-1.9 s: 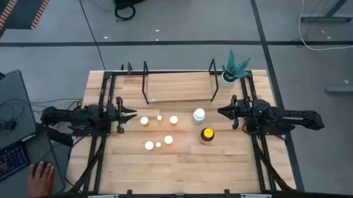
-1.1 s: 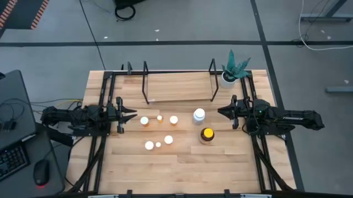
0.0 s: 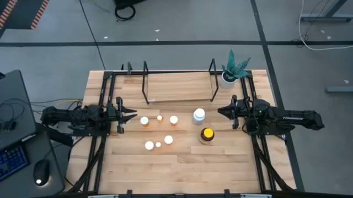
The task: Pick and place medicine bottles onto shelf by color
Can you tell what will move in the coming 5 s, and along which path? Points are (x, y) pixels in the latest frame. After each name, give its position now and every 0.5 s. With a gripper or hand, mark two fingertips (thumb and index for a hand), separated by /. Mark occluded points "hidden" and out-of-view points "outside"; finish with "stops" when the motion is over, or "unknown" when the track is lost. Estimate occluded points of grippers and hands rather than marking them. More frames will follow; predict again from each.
robot's left gripper: (137, 111)/(138, 114) (137, 111)/(138, 114) (137, 111)/(138, 114) (137, 111)/(138, 114) (137, 111)/(138, 114) (134, 107)/(134, 110) (128, 99)/(129, 102) (133, 106)/(134, 111) (135, 111)/(138, 122) (140, 115)/(143, 126) (145, 115)/(146, 126)

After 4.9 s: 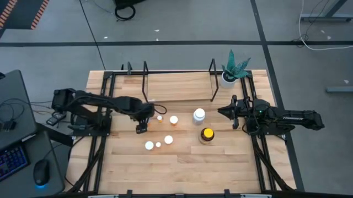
amber pill bottle with white cap: (145, 122) hidden hidden hidden (164, 82) hidden hidden hidden hidden (158, 76) (158, 76)
hand on the right: outside outside outside outside outside (149, 190)/(145, 179) (146, 187)/(141, 177) (145, 186)/(140, 176) (145, 186)/(139, 174) (145, 187)/(139, 173) (149, 193)/(142, 183)
robot's left gripper: (144, 115)/(146, 125) (145, 118)/(146, 126) (146, 119)/(146, 125) (151, 108)/(152, 115) (162, 83)/(163, 90) (164, 70)/(165, 76) (159, 74)/(161, 79) (159, 76)/(160, 81) (157, 74)/(160, 81) (158, 70)/(161, 79) (163, 67)/(166, 76)

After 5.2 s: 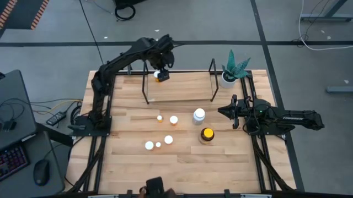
robot's left gripper: (164, 67)/(167, 76) (167, 80)/(168, 90) (163, 111)/(161, 121) (151, 127)/(151, 138) (145, 138)/(145, 148) (145, 142)/(146, 152) (146, 143)/(147, 154) (149, 142)/(149, 153) (151, 144)/(152, 154) (153, 142)/(154, 151) (153, 143)/(154, 150)

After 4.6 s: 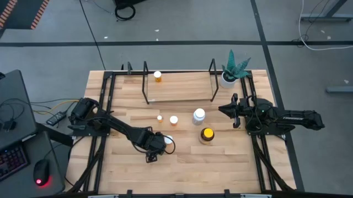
robot's left gripper: (153, 142)/(155, 151) (153, 143)/(154, 150) (151, 141)/(151, 148) (153, 128)/(154, 135) (155, 115)/(155, 122) (161, 101)/(162, 108) (167, 83)/(168, 90) (163, 87)/(163, 93) (160, 93)/(161, 99) (158, 91)/(160, 99) (157, 88)/(158, 97)

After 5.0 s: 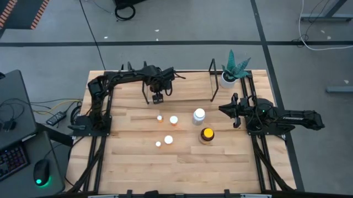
amber pill bottle with white cap: (174, 120) (174, 120) (174, 120) (174, 120) (174, 120) (174, 120) (174, 120) hidden hidden hidden (175, 82)
robot's left gripper: (157, 88)/(158, 97) (159, 86)/(160, 95) (170, 94)/(170, 103) (175, 111)/(173, 121) (177, 113)/(174, 125) (177, 116)/(174, 128) (177, 118)/(175, 128) (176, 119)/(175, 125) (176, 112)/(175, 119) (174, 99)/(173, 106) (175, 75)/(176, 82)

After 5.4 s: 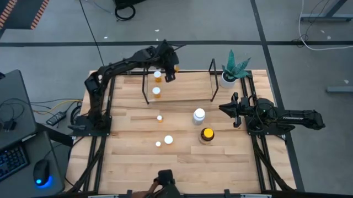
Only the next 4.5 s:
amber pill bottle with white cap: (175, 68) hidden hidden hidden hidden hidden hidden hidden (168, 76) (168, 76)
hand on the right: (161, 191)/(157, 181) (160, 188)/(157, 178) (158, 185)/(156, 175) (156, 185)/(154, 174) (156, 185)/(153, 173) (157, 186)/(155, 172) outside outside outside outside
robot's left gripper: (175, 65)/(177, 71) (173, 70)/(175, 76) (171, 73)/(172, 79) (169, 75)/(170, 81) (169, 73)/(170, 81) (169, 71)/(171, 80) (177, 70)/(178, 80) (180, 84)/(179, 94) (176, 117)/(172, 125) (164, 129)/(162, 137)

